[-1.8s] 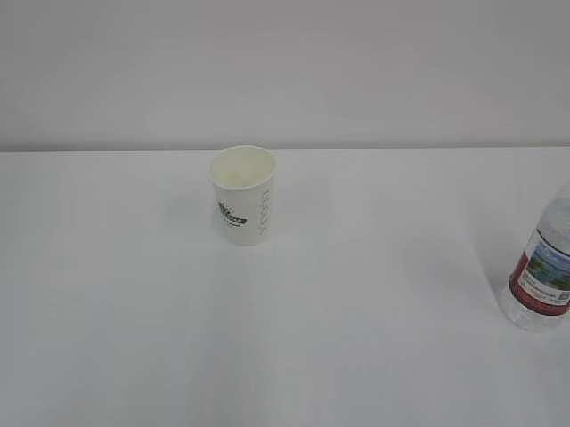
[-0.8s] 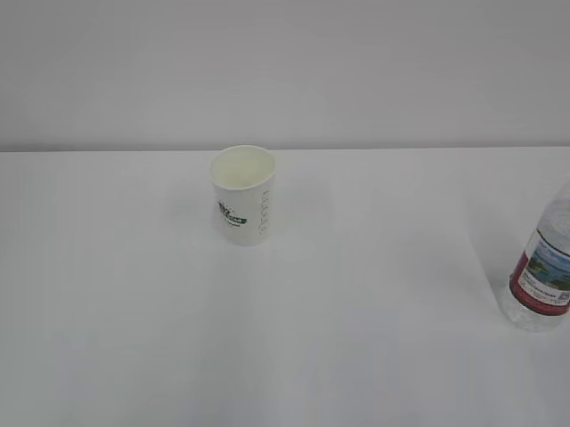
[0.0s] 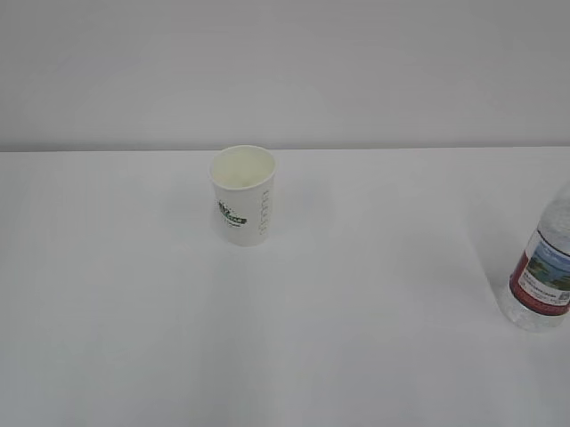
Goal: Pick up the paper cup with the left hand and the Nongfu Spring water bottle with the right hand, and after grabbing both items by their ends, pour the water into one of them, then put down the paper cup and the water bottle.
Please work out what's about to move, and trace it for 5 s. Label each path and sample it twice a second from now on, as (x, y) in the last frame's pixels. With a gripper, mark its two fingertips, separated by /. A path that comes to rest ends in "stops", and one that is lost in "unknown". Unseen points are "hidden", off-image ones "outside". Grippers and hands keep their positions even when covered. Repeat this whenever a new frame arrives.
robot's left gripper: outside outside outside outside outside outside outside outside/(21, 109) outside/(43, 110) (11, 119)/(65, 133) (43, 144)/(94, 157)
robot's right gripper: outside outside outside outside outside outside (452, 24)/outside outside outside outside (560, 268)/outside

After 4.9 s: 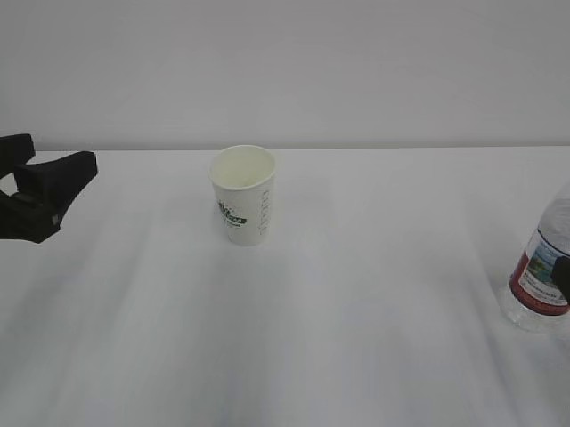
clear water bottle with red label: (546, 263) (546, 263) (546, 263) (546, 263) (546, 256) (544, 252) (540, 244) stops
robot's left gripper: (37, 138)/(89, 151) (64, 165)/(112, 178) (89, 182)/(134, 197) (123, 205)/(163, 223) (131, 209)/(169, 228) stops
robot's right gripper: (560, 267)/outside (543, 269)/outside (527, 311)/outside (550, 299)/outside (527, 275)/outside (509, 283)/(568, 286) (503, 259)/(563, 263) (502, 240)/(561, 244) (508, 239)/(557, 243) stops

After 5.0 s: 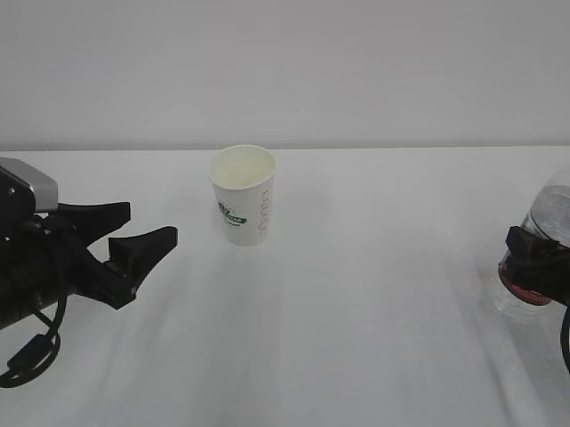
clear water bottle with red label: (539, 246) (546, 259) (552, 269) (555, 268) (556, 261) stops
robot's left gripper: (133, 210)/(171, 229) (133, 210)/(171, 229) (133, 210)/(171, 229) (133, 210)/(171, 229) (138, 210)/(176, 232) (151, 244)/(189, 266) (170, 226)/(209, 246) (193, 223)/(230, 242) (211, 217)/(247, 235) (217, 211)/(253, 228) (225, 203)/(260, 219)
robot's right gripper: (512, 240)/(553, 243) (529, 248)/outside (543, 232)/outside (558, 228)/outside (554, 212)/outside stops

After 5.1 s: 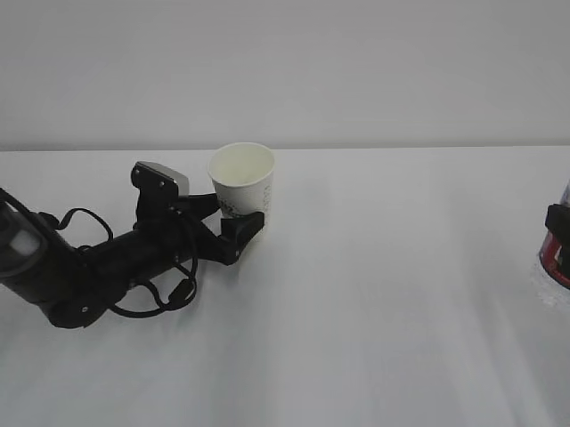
white paper cup: (243, 192) (245, 190) (250, 187) (250, 187) (250, 188) (285, 198) (328, 209) (377, 220) (417, 227) (444, 242) (469, 257)
clear water bottle with red label: (557, 256) (557, 256) (557, 256) (557, 256) (557, 256) (557, 256) (557, 256) (557, 256) (560, 244) hidden hidden
robot's left gripper: (225, 202)/(261, 219) (236, 186)/(271, 203) (238, 184)/(273, 201) (239, 185)/(272, 200) (244, 187)/(269, 200) (268, 199)/(292, 214) (321, 208)/(345, 229) (366, 214)/(393, 241) (402, 221)/(431, 253) (421, 220)/(451, 255) (470, 258)/(503, 305)
robot's right gripper: (553, 213)/outside (553, 213)/outside (553, 213)/outside (553, 213)/outside (553, 213)/outside (553, 213)/outside (553, 213)/outside (554, 213)/outside (568, 180)/outside outside outside

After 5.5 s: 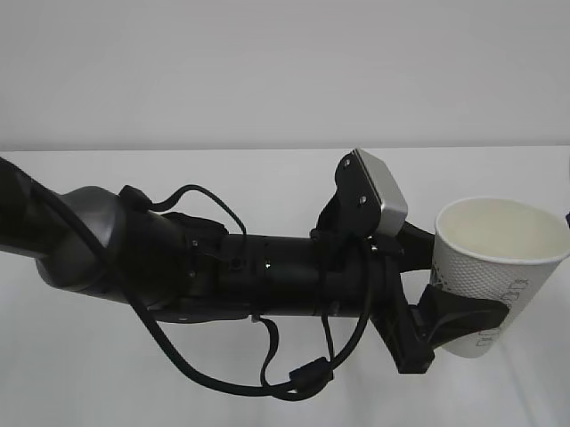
clear water bottle with red label: hidden hidden (566, 129) (566, 129) (565, 123) (560, 126) (553, 148) (549, 158) (547, 165) (547, 161) (546, 170)

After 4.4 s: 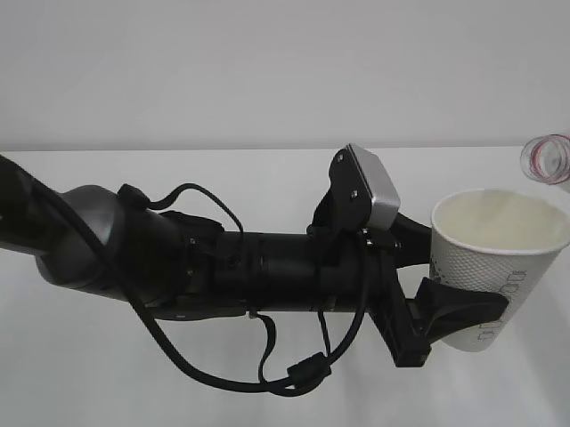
clear water bottle with red label: (548, 159) (546, 169) (544, 175) (544, 177) (545, 171) stops

